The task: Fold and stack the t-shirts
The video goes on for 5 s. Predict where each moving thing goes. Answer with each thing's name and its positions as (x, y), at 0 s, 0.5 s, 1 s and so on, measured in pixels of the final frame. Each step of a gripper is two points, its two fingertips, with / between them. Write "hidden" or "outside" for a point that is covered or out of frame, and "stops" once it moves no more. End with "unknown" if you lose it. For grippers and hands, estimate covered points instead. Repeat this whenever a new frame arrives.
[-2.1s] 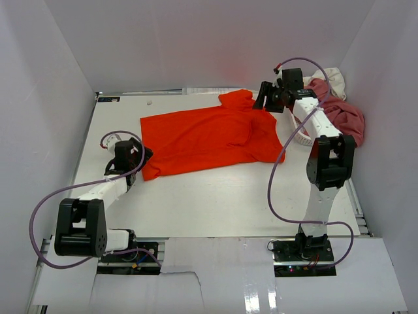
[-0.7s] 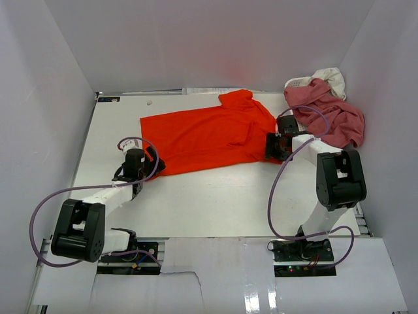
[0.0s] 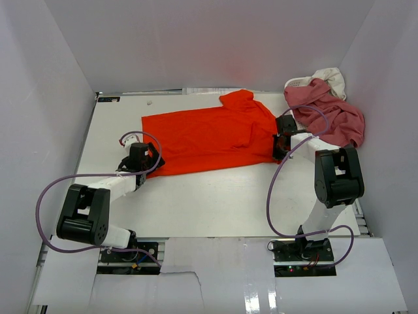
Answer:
orange-red t-shirt: (216, 137) (219, 142) (223, 155) stops
robot's left gripper: (144, 169)/(160, 159) (145, 174)/(161, 165) (145, 180)/(161, 171) (143, 176)/(159, 165) (165, 176)/(182, 169) (170, 172)/(187, 166) (171, 172)/(188, 167) (165, 172)/(183, 167) (165, 174)/(183, 170) (167, 176)/(185, 172) (163, 171)/(182, 166)
robot's right gripper: (278, 160)/(278, 160) (281, 171)/(281, 171) (280, 195)/(284, 196) (279, 179)/(291, 180) (253, 172)/(267, 173) (246, 172)/(253, 173) (245, 172)/(256, 173) (249, 167)/(253, 168) (244, 155)/(246, 155) (241, 148)/(257, 146) (256, 158)/(260, 158)

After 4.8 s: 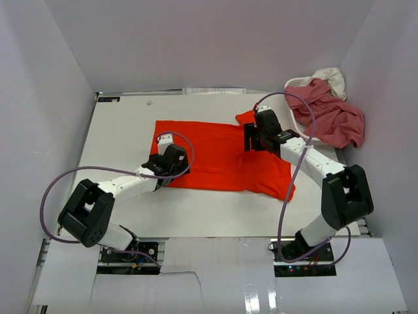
robot's left gripper: (165, 171)/(184, 167) (158, 172)/(176, 166) (157, 172)/(175, 165) (157, 172)/(175, 165) (157, 172)/(175, 165) (157, 172)/(175, 165) (158, 157)/(176, 149) (143, 131)/(157, 118) (145, 124)/(160, 112) (144, 127)/(158, 116) (143, 125)/(156, 113)
robot's right gripper: (247, 146)/(262, 145) (254, 160)/(255, 160) (243, 158)/(244, 158) (238, 156)/(238, 156) (240, 152)/(240, 152) (239, 143)/(243, 143) (255, 103)/(268, 104) (258, 111)/(271, 111) (258, 108)/(271, 108) (256, 108)/(268, 109) (260, 108)/(262, 108)

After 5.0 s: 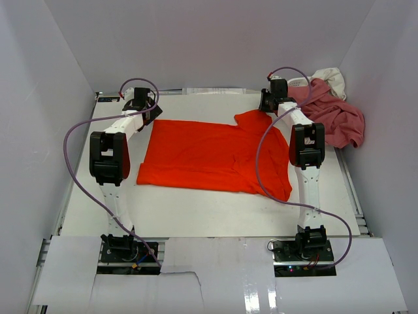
orange-red t-shirt: (220, 156) (220, 156) (220, 156) (220, 156) (220, 156) (220, 155) (222, 149) (223, 147) (223, 148) stops
robot's left gripper: (143, 125)/(156, 113) (147, 127)/(160, 116) (151, 125)/(159, 119) (153, 123)/(158, 119) (152, 120)/(159, 115) (156, 117)/(156, 117) (156, 118)/(156, 118) (153, 115)/(153, 115) (150, 114)/(150, 114) (149, 121)/(149, 121) (148, 122)/(148, 122)
robot's right gripper: (260, 108)/(263, 108) (261, 108)/(261, 108) (261, 108)/(261, 108) (262, 108)/(262, 108) (262, 106)/(262, 106) (263, 106)/(263, 106) (267, 92)/(267, 92) (266, 93)/(266, 93) (264, 99)/(264, 99) (268, 102)/(268, 102) (272, 105)/(272, 105)

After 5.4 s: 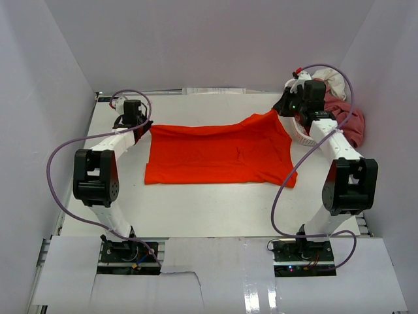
orange-red t-shirt: (223, 152) (223, 154) (223, 156) (223, 158) stops
robot's left gripper: (147, 124)/(147, 124) (145, 127)/(145, 127) (145, 137)/(145, 137) (145, 137)/(145, 137) (146, 144)/(146, 144) (145, 154)/(149, 150) (134, 152)/(145, 139) (145, 148)/(154, 138) (149, 142)/(151, 139) (152, 142)/(152, 142) (142, 141)/(142, 141)
robot's right gripper: (275, 106)/(275, 106) (279, 114)/(279, 114) (287, 128)/(287, 128) (290, 131)/(290, 131) (288, 142)/(288, 142) (282, 159)/(286, 160) (284, 147)/(293, 149) (281, 135)/(289, 137) (281, 135)/(289, 138) (282, 140)/(282, 140) (282, 140)/(285, 141)

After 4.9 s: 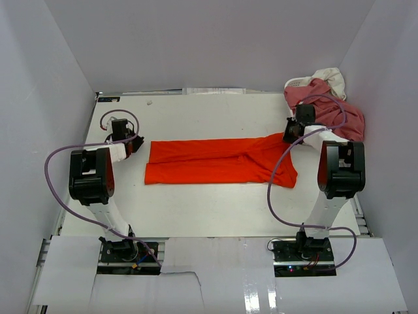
robot's left gripper: (143, 141)/(143, 141) (149, 140)/(149, 140) (189, 125)/(189, 125) (200, 138)/(200, 138) (201, 137)/(201, 137) (203, 139)/(203, 139) (206, 140)/(206, 140) stops
robot's right gripper: (283, 141)/(285, 141) (264, 134)/(273, 134) (255, 144)/(263, 144) (254, 149)/(259, 149) (256, 150)/(256, 150) (254, 156)/(254, 156) (244, 167)/(249, 167) (240, 162)/(247, 163) (254, 160)/(261, 161) (258, 161)/(263, 163) (252, 171)/(256, 173)

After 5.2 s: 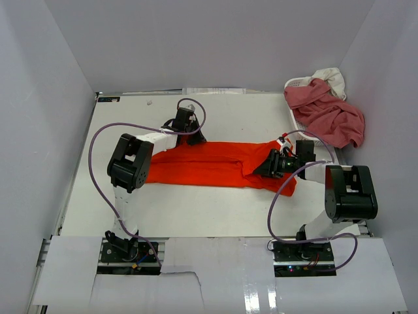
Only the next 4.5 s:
orange-red t-shirt: (221, 164) (220, 164) (221, 165) (221, 165) (221, 165) (221, 166) (221, 166) (220, 166) (219, 164) (214, 158)
robot's left gripper: (206, 141)/(206, 141) (198, 140)/(198, 140) (185, 137)/(185, 137) (186, 137)/(186, 137) (186, 137)/(186, 137) (183, 142)/(183, 142) (176, 137)/(176, 137) (172, 145)/(172, 145) (165, 145)/(165, 145) (156, 154)/(156, 154)
robot's right gripper: (253, 172)/(257, 173) (255, 183)/(260, 185) (255, 170)/(259, 172) (250, 166)/(253, 168) (242, 182)/(245, 184) (249, 166)/(254, 167) (267, 176)/(267, 176) (273, 181)/(273, 181) (274, 183)/(274, 183) (269, 164)/(269, 164)

